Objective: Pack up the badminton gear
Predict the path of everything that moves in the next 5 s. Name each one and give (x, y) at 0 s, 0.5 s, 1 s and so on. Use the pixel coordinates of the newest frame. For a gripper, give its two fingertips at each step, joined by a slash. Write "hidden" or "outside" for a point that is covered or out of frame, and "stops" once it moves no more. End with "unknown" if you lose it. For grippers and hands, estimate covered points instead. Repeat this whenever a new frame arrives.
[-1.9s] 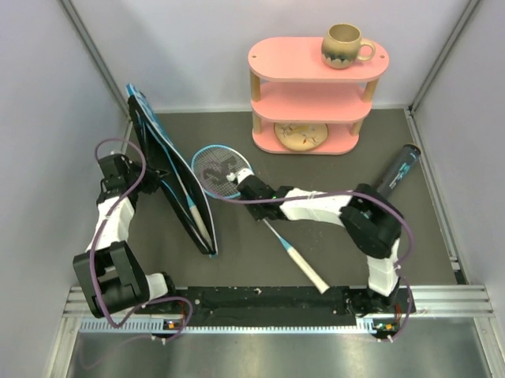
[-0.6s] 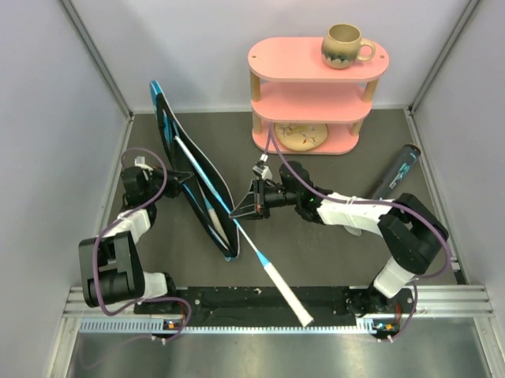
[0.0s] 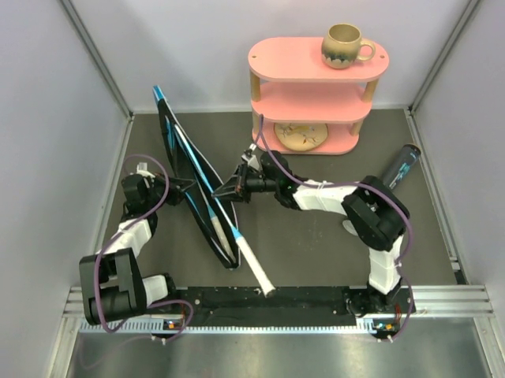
blue and black racket bag: (197, 178) (201, 182) (204, 185) (205, 187) (214, 195) (214, 195) (214, 196) (213, 198) (214, 201) (219, 203) (228, 209)
blue racket with white grip: (197, 180) (201, 185) (202, 188) (203, 191) (209, 197) (208, 197) (209, 198) hidden hidden hidden hidden
robot's left gripper: (195, 181)/(195, 181) (197, 187)/(197, 187) (198, 188)/(198, 188) (200, 189)/(200, 189) (204, 191)/(204, 191) (204, 193)/(204, 193) (205, 193)/(205, 193) (205, 197)/(209, 191) (213, 192)/(231, 188) (224, 192)/(224, 192) (231, 198)/(231, 198)
robot's right gripper: (213, 195)/(213, 195) (201, 176)/(201, 176) (206, 170)/(206, 170) (200, 171)/(200, 171) (206, 191)/(220, 186) (227, 180)/(245, 167) (228, 191)/(242, 183) (219, 177)/(219, 177) (215, 175)/(215, 175) (224, 176)/(228, 178) (269, 144)/(278, 145)

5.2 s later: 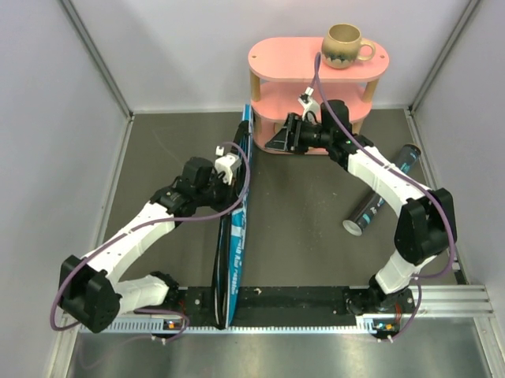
blue and black racket bag: (235, 214) (234, 226) (244, 227) (251, 223) (253, 222) stops
robot's left gripper: (241, 204)/(241, 204) (240, 216)/(240, 216) (243, 225)/(243, 225) (257, 216)/(257, 216) (259, 217)/(259, 217) (260, 216)/(260, 216) (260, 215)/(260, 215) (260, 216)/(260, 216) (259, 213)/(259, 213) stops
robot's right gripper: (266, 146)/(275, 148) (264, 149)/(272, 152) (274, 156)/(282, 159) (285, 157)/(292, 160) (288, 160)/(291, 161) (290, 159)/(294, 160) (292, 157)/(295, 158) (295, 156)/(296, 156) (287, 160)/(287, 160) (298, 150)/(307, 152) (292, 151)/(299, 152)

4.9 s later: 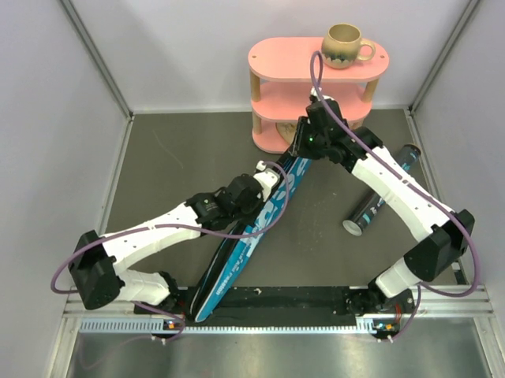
robot's left gripper: (257, 211)/(257, 211) (258, 211)/(258, 211) (258, 211)/(258, 211) (265, 215)/(265, 215) (267, 217)/(267, 217) (277, 182)/(285, 189) (297, 173)/(299, 174) (292, 163)/(302, 165) (298, 158)/(305, 160) (301, 160)/(306, 164) (299, 162)/(304, 166)
robot's right gripper: (291, 150)/(298, 151) (294, 154)/(301, 155) (288, 153)/(304, 155) (317, 144)/(333, 152) (312, 142)/(317, 146) (311, 147)/(311, 147) (310, 147)/(311, 147) (310, 147)/(310, 147) (306, 148)/(306, 148) stops

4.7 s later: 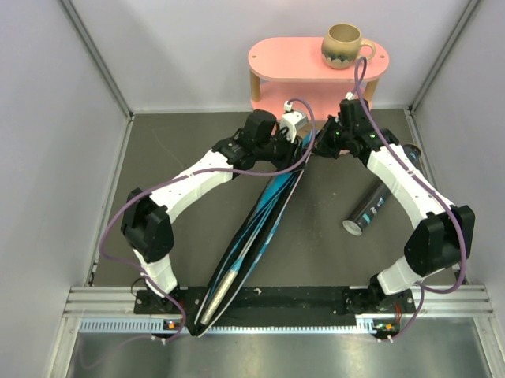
blue and black racket bag: (257, 228) (257, 228) (254, 231) (247, 238) (257, 228) (269, 215) (268, 216) (268, 216) stops
blue racket with white grip: (258, 228) (258, 228) (255, 231) (249, 239) (258, 230) (269, 217) (269, 218) (268, 219) stops
blue racket with white grip: (256, 228) (256, 228) (253, 231) (248, 238) (257, 228) (267, 216) (267, 216) (266, 217) (265, 218) (263, 220) hidden
robot's left gripper: (300, 161)/(305, 165) (299, 163)/(303, 166) (299, 165)/(299, 165) (290, 172)/(290, 172) (284, 198)/(284, 198) (299, 158)/(306, 163) (300, 164)/(306, 168) (303, 160)/(309, 164) (307, 163)/(307, 163) (294, 173)/(294, 173) (268, 207)/(268, 207)
robot's right gripper: (306, 148)/(306, 149) (306, 149)/(306, 149) (305, 148)/(306, 148) (302, 155)/(302, 155) (328, 140)/(328, 140) (325, 140)/(325, 140) (323, 140)/(323, 141) (323, 140)/(323, 140) (323, 140)/(323, 140) (319, 141)/(319, 141) (326, 140)/(327, 140)

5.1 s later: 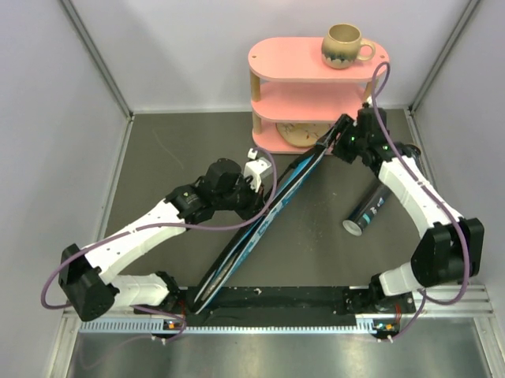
blue and black racket bag: (265, 218) (267, 220) (297, 198) (310, 185) (315, 176) (325, 181) (331, 183) (324, 177) (318, 179) stops
black shuttlecock tube: (382, 190) (382, 190) (382, 190) (382, 190) (382, 190) (382, 190) (382, 190) (386, 192) (405, 205) (413, 213) (413, 213)
robot's left gripper: (268, 211)/(268, 211) (272, 215)/(272, 215) (263, 223)/(263, 223) (237, 237)/(237, 237) (228, 239)/(228, 239) (214, 227)/(234, 229) (232, 212)/(251, 218) (228, 211)/(245, 217) (224, 209)/(243, 215) (228, 202)/(247, 208) (228, 206)/(246, 213)
robot's right gripper: (318, 142)/(331, 150) (283, 191)/(289, 194) (325, 176)/(325, 176) (335, 162)/(335, 162) (337, 153)/(337, 153) (342, 149)/(355, 161) (325, 177)/(338, 186) (279, 187)/(291, 198) (303, 210)/(328, 209) (349, 197)/(377, 208) (348, 196)/(369, 207)

